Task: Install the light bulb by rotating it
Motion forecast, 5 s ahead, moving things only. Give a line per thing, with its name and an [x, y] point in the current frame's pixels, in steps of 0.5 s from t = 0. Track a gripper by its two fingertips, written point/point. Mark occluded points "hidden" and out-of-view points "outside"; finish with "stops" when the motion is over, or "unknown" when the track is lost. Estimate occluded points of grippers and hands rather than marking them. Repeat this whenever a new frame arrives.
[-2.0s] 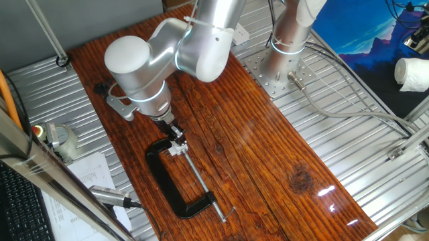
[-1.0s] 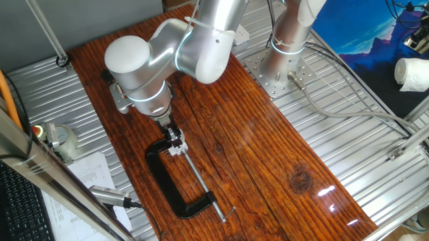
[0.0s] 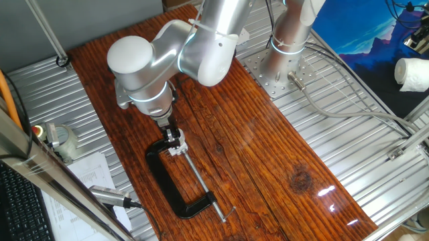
gripper: [177, 145]/[175, 133] [179, 145]/[174, 133] [182, 146]/[170, 129] [186, 145]/[164, 130] [189, 141]/[161, 135] [189, 137]/[162, 142] [187, 135]/[166, 147] [186, 134]/[170, 150] [187, 132]/[173, 150] [188, 128]/[177, 148] [188, 128]/[181, 144]

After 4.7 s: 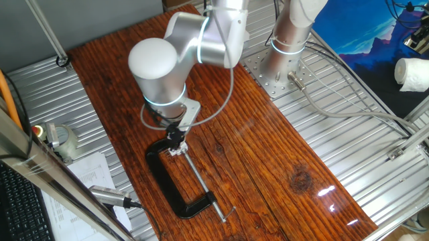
gripper: [188, 127]/[178, 147] [188, 128]/[182, 143] [188, 128]/[181, 142] [185, 131]/[177, 148] [185, 128]/[176, 148] [182, 132]/[176, 147] [182, 132]/[177, 147] [181, 132]/[178, 147] [180, 129]/[179, 149] [178, 132]/[178, 147] [177, 132]/[177, 147]

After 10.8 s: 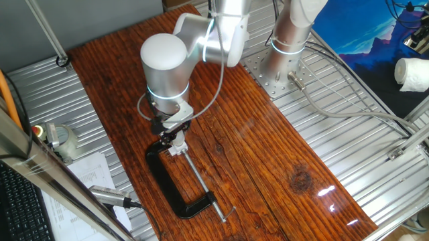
gripper: [182, 135]/[171, 142] [182, 136]/[170, 141] [183, 137]/[170, 140] [183, 138]/[170, 139] [183, 139]/[170, 137] [182, 140]/[171, 136] [181, 142]/[172, 134] [180, 142]/[173, 134] stops

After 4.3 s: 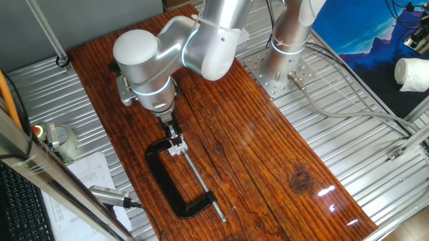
gripper: [178, 143]/[175, 132] [178, 143]/[175, 132] [178, 143]/[175, 132] [179, 145]/[173, 130] [181, 147]/[167, 126] [185, 142]/[162, 128] [188, 135]/[159, 135] [187, 129]/[161, 142] [184, 126]/[166, 148] [180, 129]/[173, 151] [179, 130]/[177, 151]

